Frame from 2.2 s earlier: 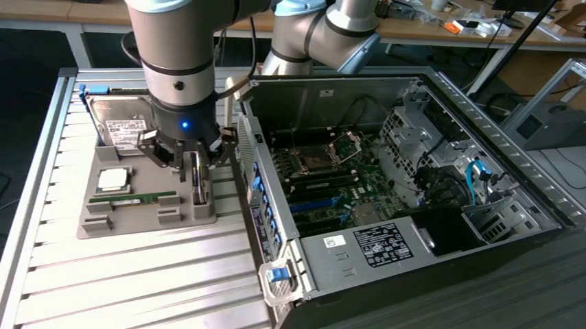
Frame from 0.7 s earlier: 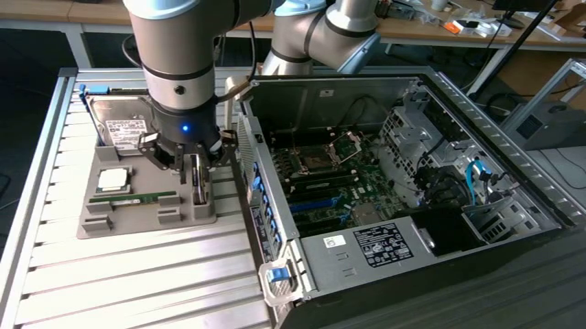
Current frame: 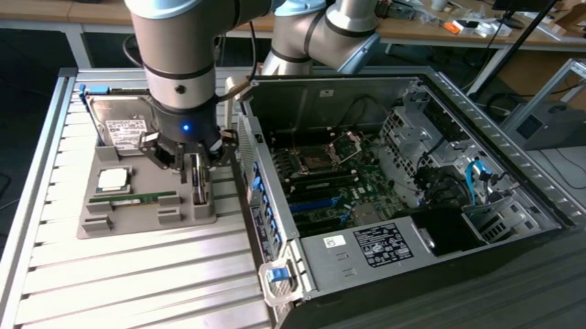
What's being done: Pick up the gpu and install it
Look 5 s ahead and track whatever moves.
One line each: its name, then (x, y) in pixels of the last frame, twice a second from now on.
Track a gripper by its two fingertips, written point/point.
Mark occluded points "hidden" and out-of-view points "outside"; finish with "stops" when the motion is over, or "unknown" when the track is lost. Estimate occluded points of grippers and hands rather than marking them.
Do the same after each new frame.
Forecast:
gripper: (183, 184)/(207, 181) (187, 180)/(211, 178) (188, 175)/(213, 173) (188, 169)/(213, 168) (188, 165)/(212, 164) (188, 163)/(211, 161) (187, 165)/(210, 163) (186, 166)/(210, 164) stops

